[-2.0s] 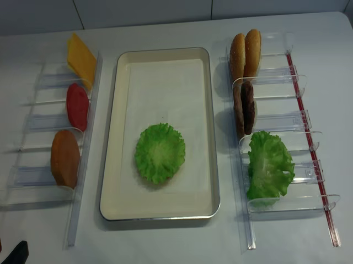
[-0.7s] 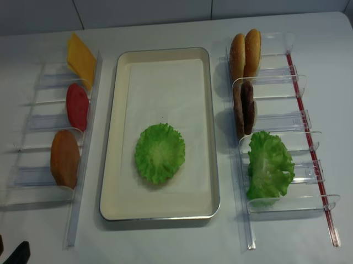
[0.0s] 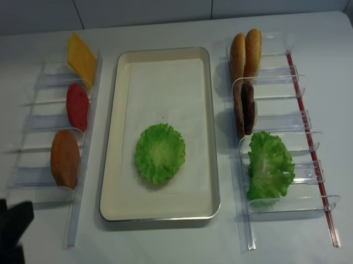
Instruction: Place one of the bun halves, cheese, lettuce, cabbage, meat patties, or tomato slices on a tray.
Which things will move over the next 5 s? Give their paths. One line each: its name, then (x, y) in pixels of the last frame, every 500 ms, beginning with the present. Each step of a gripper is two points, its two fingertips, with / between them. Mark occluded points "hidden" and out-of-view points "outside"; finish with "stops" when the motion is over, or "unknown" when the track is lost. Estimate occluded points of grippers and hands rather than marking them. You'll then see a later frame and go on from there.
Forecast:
red tomato slice: (80, 107) (80, 107) (80, 107) (80, 107) (80, 107) (80, 108) (81, 108) (82, 108) (82, 107) (82, 107) (80, 100)
black gripper: (31, 203)/(4, 200) (59, 127)/(43, 133) (67, 121)/(51, 125) (75, 114)/(58, 118) (84, 107)/(65, 111) (82, 107)/(66, 111) (82, 111)/(66, 113) (86, 110)/(71, 112) (85, 97)/(70, 98) (89, 103)/(76, 103) (83, 94)/(76, 95)

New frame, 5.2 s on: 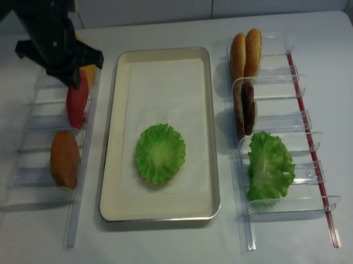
red tomato slice: (79, 94) (108, 69) (147, 132) (160, 141) (160, 144) (160, 144) (161, 143) (161, 146) (160, 148) stops
black gripper: (79, 86)/(74, 87) (105, 59)/(100, 63) (141, 122)/(138, 126) (153, 131)/(151, 135) (154, 135)/(151, 139) (154, 135)/(152, 139) (156, 134)/(153, 137) (155, 137)/(152, 141) (154, 138)/(149, 144) (154, 130)/(141, 142) (134, 130)/(117, 139)

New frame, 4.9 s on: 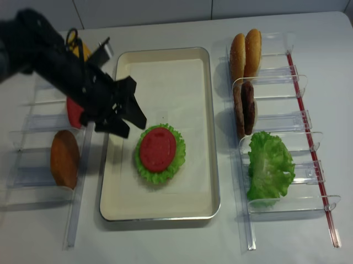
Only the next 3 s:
black gripper: (145, 124)/(127, 134) (101, 148)/(85, 154) (57, 171)/(44, 174) (13, 194)/(2, 194) (4, 250)/(0, 248) (11, 247)/(0, 244) (18, 244)/(0, 240)

